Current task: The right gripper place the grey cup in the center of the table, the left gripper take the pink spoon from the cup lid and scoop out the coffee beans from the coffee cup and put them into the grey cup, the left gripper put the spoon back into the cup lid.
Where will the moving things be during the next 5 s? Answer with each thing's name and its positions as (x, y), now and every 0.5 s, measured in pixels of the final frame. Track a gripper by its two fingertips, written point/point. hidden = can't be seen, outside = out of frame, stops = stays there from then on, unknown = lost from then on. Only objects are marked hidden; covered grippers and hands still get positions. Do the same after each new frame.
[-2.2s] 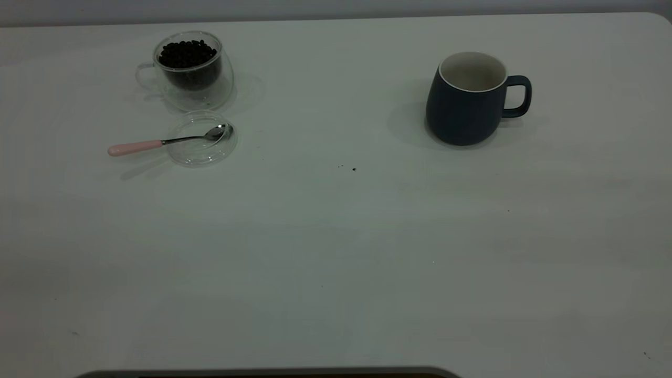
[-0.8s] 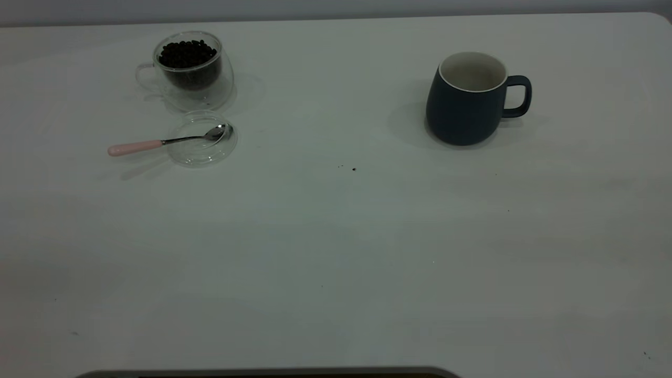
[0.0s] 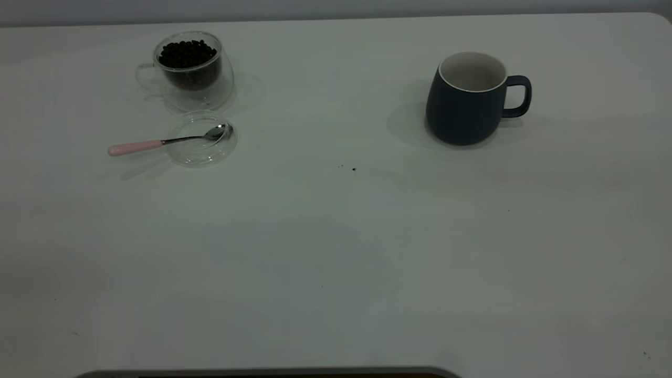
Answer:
dark grey mug: (471, 98) (471, 98) (471, 98) (471, 98) (462, 98) (420, 101) (379, 104) (357, 102) stops
robot's right gripper: outside outside (605, 56)/(628, 26) (550, 69)/(554, 33) (537, 107)/(538, 73) (486, 122)/(491, 91) (416, 122)/(421, 94) (405, 116)/(413, 87) (439, 63)/(464, 41) (550, 152)/(593, 151) outside

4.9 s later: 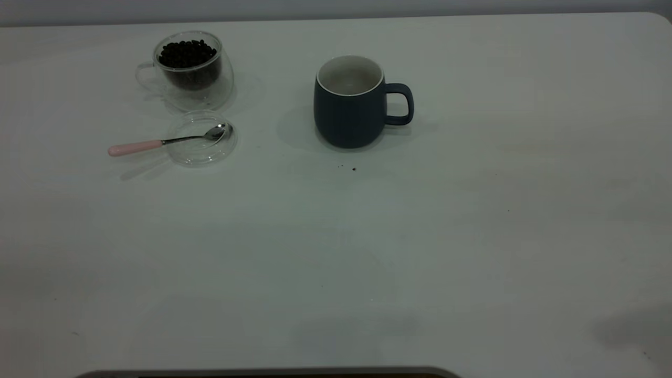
robot's left gripper: outside outside outside outside outside outside outside outside outside (6, 139)/(23, 111) (35, 168)/(52, 135)

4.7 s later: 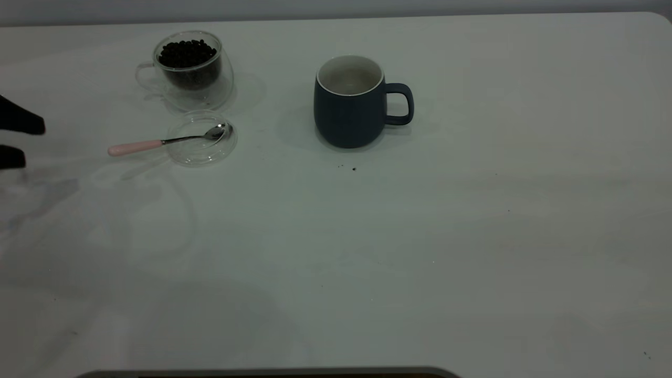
pink-handled spoon: (170, 141) (170, 141) (170, 141) (170, 141) (170, 141) (170, 140) (168, 135) (162, 126) (161, 82) (139, 26) (129, 35)
robot's left gripper: (16, 158)/(35, 126) (54, 171)/(70, 139) (109, 158)/(126, 130) (118, 160)/(138, 133) (129, 169)/(146, 141) (131, 165)/(145, 144) (133, 154)/(140, 144) (130, 131)/(133, 125) (120, 116)/(124, 109) outside (89, 39)/(93, 34)

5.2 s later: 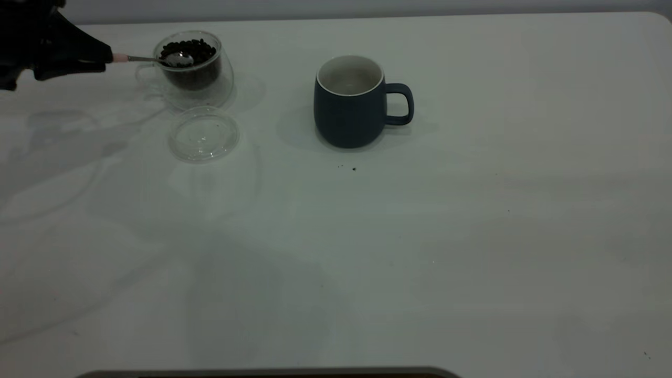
pink-handled spoon: (133, 59) (137, 57) (139, 56) (139, 59) (138, 61) (139, 61) (144, 60) (149, 59) (176, 50) (204, 40) (238, 47)
robot's left gripper: (100, 58)/(105, 52) (114, 64)/(118, 58) (96, 55)/(99, 48) (95, 44)/(96, 36) (89, 62)/(91, 55) (114, 77)/(117, 71) (119, 70)/(121, 63) (120, 67)/(122, 60) (122, 50)/(121, 41) (148, 48)/(148, 39) (238, 68)/(240, 60)

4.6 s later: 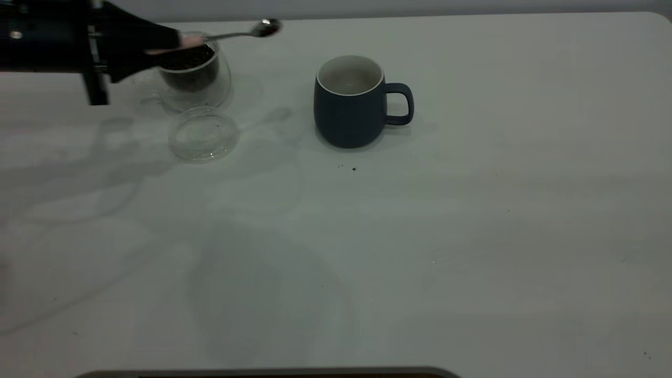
pink-handled spoon: (212, 38) (248, 50) (284, 62) (283, 30) hidden hidden hidden (155, 131) stops
robot's left gripper: (176, 51)/(176, 42) (254, 71)/(257, 64) (263, 74)/(267, 71) (260, 59)/(263, 58) outside (78, 99)/(80, 92) (103, 134)/(105, 127) (115, 142)/(117, 136) (121, 141)/(124, 135) (121, 143)/(125, 132) (118, 130)/(125, 108)

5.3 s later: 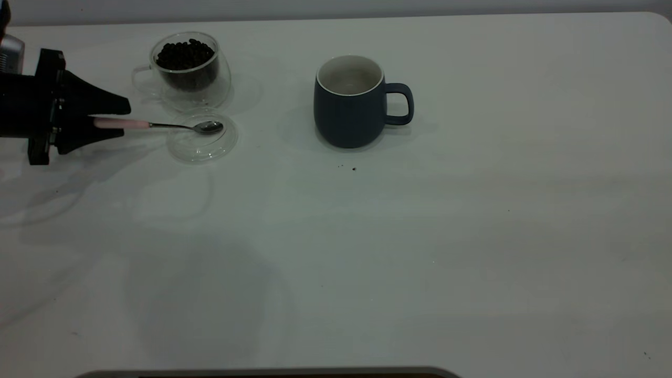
pink-handled spoon: (159, 125) (170, 126) stops
robot's left gripper: (118, 128)/(125, 106) (130, 127)/(139, 102) (93, 126)/(101, 98) outside outside outside outside outside outside stops

